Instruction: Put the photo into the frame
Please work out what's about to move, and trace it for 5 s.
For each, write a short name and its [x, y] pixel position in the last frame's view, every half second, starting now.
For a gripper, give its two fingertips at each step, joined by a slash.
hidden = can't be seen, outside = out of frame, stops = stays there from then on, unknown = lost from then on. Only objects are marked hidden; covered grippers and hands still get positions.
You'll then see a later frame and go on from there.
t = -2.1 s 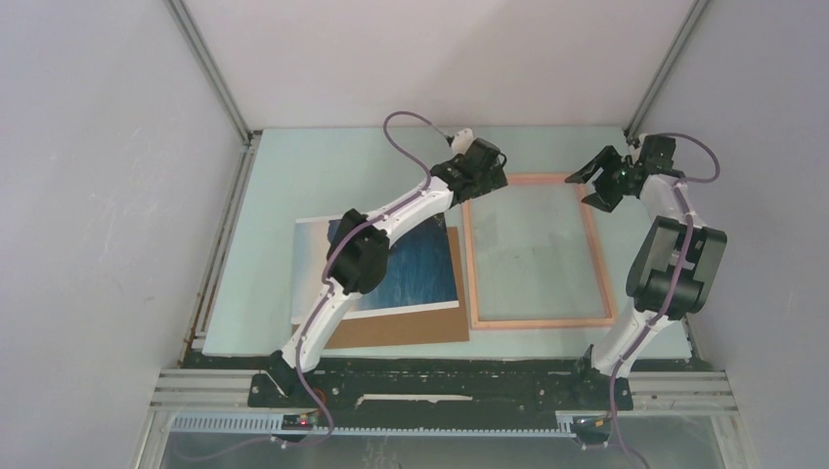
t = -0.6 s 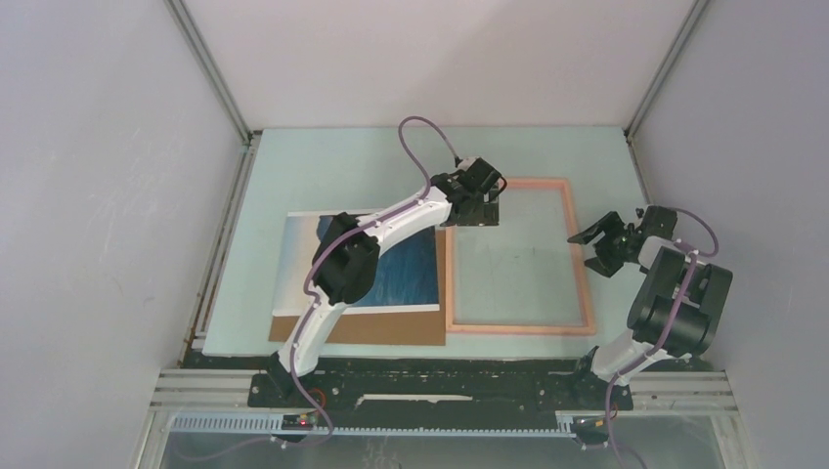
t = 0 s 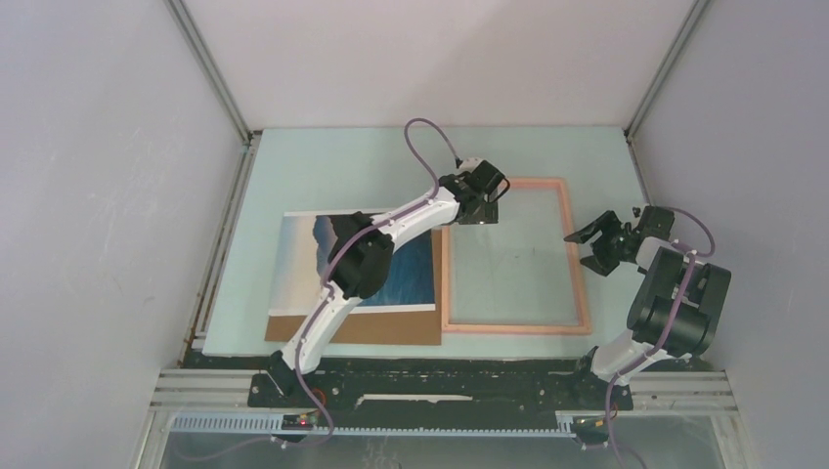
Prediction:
robot's left gripper: [454, 220]/[485, 218] [451, 220]/[479, 214] [457, 215]/[484, 206] [460, 211]/[485, 203] [468, 210]/[490, 200] [467, 216]/[489, 205] [464, 217]/[486, 207] [466, 216]/[489, 206] [463, 213]/[488, 204] [442, 214]/[468, 207] [437, 228]/[462, 219]
robot's right gripper: [566, 238]/[578, 259] [565, 237]/[577, 257] [566, 235]/[578, 255] [566, 234]/[578, 254] [575, 234]/[584, 255] [577, 227]/[578, 242] [578, 221]/[577, 228] [579, 219]/[578, 224] [577, 219]/[577, 219] [570, 226]/[570, 226] [567, 223]/[567, 223]

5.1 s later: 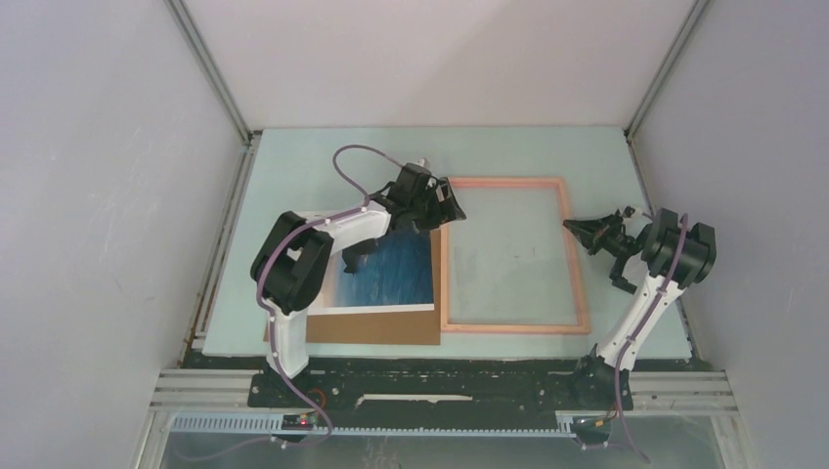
robot's right gripper: [565, 221]/[565, 221] [571, 213]/[571, 213] [567, 212]/[567, 212] [565, 216]/[565, 216] [558, 219]/[558, 229] [549, 218]/[549, 224] [548, 216]/[548, 216] [548, 217]/[548, 217] [550, 209]/[550, 209] stops

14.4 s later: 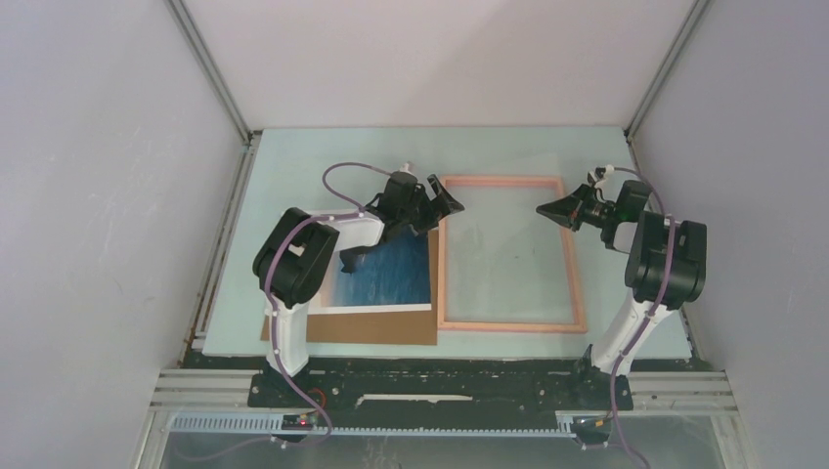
robot's left gripper: [440, 223]/[462, 208] [438, 228]/[461, 215] [438, 230]/[461, 218] [438, 230]/[461, 218] [438, 230]/[461, 218] [438, 230]/[461, 217] [438, 230]/[461, 217] [438, 230]/[461, 218] [438, 229]/[461, 217] [436, 230]/[457, 221] [435, 232]/[448, 228]

